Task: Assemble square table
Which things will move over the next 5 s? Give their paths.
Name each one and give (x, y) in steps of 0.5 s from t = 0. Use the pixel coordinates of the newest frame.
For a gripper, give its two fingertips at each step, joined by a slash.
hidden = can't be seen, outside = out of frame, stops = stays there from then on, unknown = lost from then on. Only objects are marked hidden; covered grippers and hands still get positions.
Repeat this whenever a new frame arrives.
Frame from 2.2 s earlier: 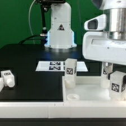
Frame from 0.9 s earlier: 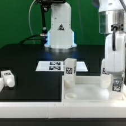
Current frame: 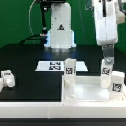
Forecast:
gripper: (110, 59)/(110, 64) (93, 57)/(95, 60) (78, 52)/(80, 54) (55, 57)/(41, 61) (50, 60)/(32, 65) (26, 63)/(6, 67) (16, 65)/outside (15, 68)/outside (15, 69)/outside (16, 70)/outside (16, 77)/outside

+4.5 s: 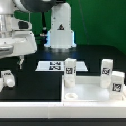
white table leg: (8, 78) (8, 78) (8, 78) (13, 75) (22, 71) (31, 66) (29, 66) (30, 66) (28, 67) (32, 69) (31, 73)
gripper: (16, 70)/outside (16, 77)/outside (14, 78)/outside (18, 71)/(11, 72) (23, 66)/(18, 68) (27, 66)/(27, 69) (25, 66)/(28, 69) (27, 67)/(34, 69) (26, 69)/(33, 70) (28, 70)/(35, 70) (27, 67)/(44, 68)

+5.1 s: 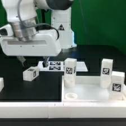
white table leg: (31, 73) (31, 73) (31, 73) (31, 73) (31, 73) (32, 73) (31, 67) (30, 55) (41, 56) (52, 58) (66, 66)
gripper: (27, 66)/(44, 66) (17, 65)/(34, 66) (19, 64)/(35, 66) (19, 63)/(34, 66) (24, 67)/(37, 72) (25, 70)/(38, 76) (29, 67)/(34, 70) (26, 56)/(33, 57) (38, 55)/(46, 57) (48, 56)/(58, 57) (69, 67)/(81, 68)

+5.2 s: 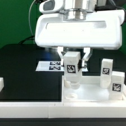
white table leg: (73, 69) (73, 68) (75, 73) (72, 79) (73, 80) (73, 82) (74, 82) (73, 82) (73, 82) (72, 82) (71, 82)
gripper: (68, 67)/(80, 68) (68, 65)/(80, 66) (70, 69)/(81, 71) (68, 75)/(79, 77) (69, 79)/(80, 81) (62, 74)/(83, 78) (56, 67)/(83, 71) (56, 67)/(81, 73) (59, 71)/(84, 77) (65, 73)/(80, 78) (68, 75)/(75, 79)

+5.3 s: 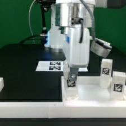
gripper: (71, 76)/(73, 79) (73, 75)/(75, 79) (68, 75)/(87, 81) (55, 72)/(79, 75) (57, 73)/(82, 75) (66, 74)/(77, 76) (71, 74)/(76, 77) (77, 74)/(76, 77) (73, 73)/(84, 80) (66, 75)/(88, 79) (68, 75)/(93, 78)

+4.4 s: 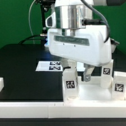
white table leg: (71, 84) (73, 84) (74, 84) stops
gripper: (67, 74)/(85, 80) (68, 75)/(93, 78) (75, 76)/(84, 78) (80, 77)/(82, 80) (77, 76)/(84, 79) (65, 75)/(87, 79) (65, 76)/(92, 77) (71, 76)/(81, 77) (70, 75)/(74, 78) (65, 75)/(78, 79) (58, 76)/(82, 79)

